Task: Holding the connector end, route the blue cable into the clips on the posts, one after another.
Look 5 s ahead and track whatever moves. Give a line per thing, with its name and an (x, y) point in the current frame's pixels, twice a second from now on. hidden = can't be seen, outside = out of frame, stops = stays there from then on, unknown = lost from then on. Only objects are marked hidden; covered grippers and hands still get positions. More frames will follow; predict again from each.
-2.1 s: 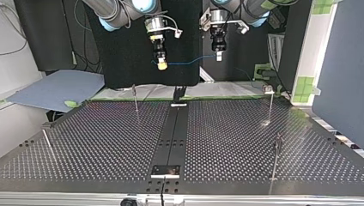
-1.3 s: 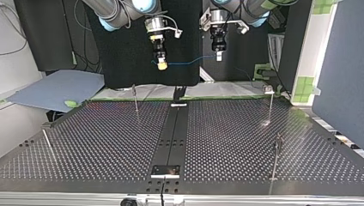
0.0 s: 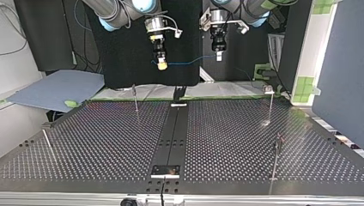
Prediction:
blue cable: (200, 58) (201, 57) (202, 55) (200, 54) (199, 53) (203, 62) (208, 71) (214, 84) (221, 93) (231, 99) (245, 102)
robot's left gripper: (219, 59) (220, 59) (220, 55) (220, 55) (220, 55) (225, 59) (231, 73) (238, 89) (248, 98) (262, 103) (282, 103)
robot's right gripper: (163, 65) (163, 65) (163, 65) (157, 62) (156, 60) (157, 68) (162, 83) (166, 91) (174, 96) (185, 102) (195, 109)

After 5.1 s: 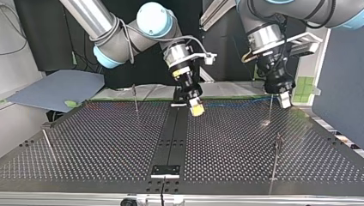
blue cable: (248, 102) (252, 105) (255, 113) (258, 123) (261, 131) (264, 134) (266, 134) (268, 134) (270, 135) (267, 138) (262, 143)
robot's left gripper: (287, 105) (279, 108) (289, 115) (292, 128) (288, 138) (293, 139) (298, 142) (302, 151) (307, 157) (304, 160) (301, 159)
robot's right gripper: (198, 109) (210, 112) (212, 117) (209, 124) (212, 127) (214, 129) (214, 131) (210, 134) (213, 138) (209, 143) (200, 148)

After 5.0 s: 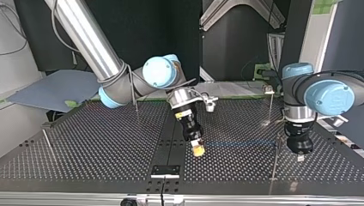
robot's left gripper: (301, 159) (303, 163) (297, 163) (298, 162) (300, 155) (290, 138) (291, 130) (291, 127) (286, 125) (281, 126) (277, 124)

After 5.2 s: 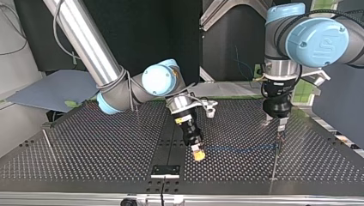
robot's left gripper: (276, 124) (281, 121) (278, 123) (263, 129) (259, 142) (255, 150) (252, 156) (252, 157) (255, 157) stops
robot's right gripper: (200, 152) (200, 152) (200, 152) (198, 152) (199, 152) (199, 152) (198, 152) (197, 152) (196, 152) (195, 153) (192, 151)

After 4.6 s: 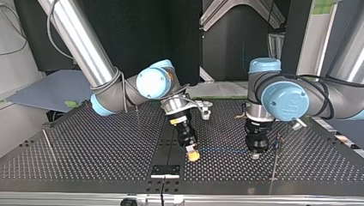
blue cable: (260, 150) (259, 149) (258, 147) (256, 145) (254, 141) (251, 137) (249, 130) (247, 127) (246, 124) (243, 122) (239, 119)
robot's left gripper: (256, 157) (255, 156) (251, 154) (247, 150) (245, 145) (239, 139) (233, 131) (228, 124) (220, 116) (213, 102) (203, 95)
robot's right gripper: (194, 152) (192, 150) (190, 148) (190, 148) (190, 147) (188, 136) (184, 126) (177, 115) (174, 107) (168, 100) (165, 91)

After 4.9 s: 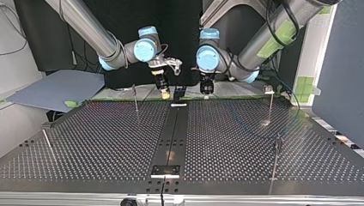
blue cable: (240, 120) (236, 117) (233, 114) (230, 112) (227, 110) (223, 108) (220, 107) (218, 107) (216, 109) stops
robot's left gripper: (206, 97) (192, 86) (186, 81) (180, 74) (172, 65) (162, 67) (153, 69) (147, 73) (143, 80) (147, 79) (140, 82)
robot's right gripper: (166, 93) (158, 87) (150, 73) (141, 66) (133, 72) (122, 72) (120, 69) (115, 74) (112, 78) (108, 80) (102, 84)

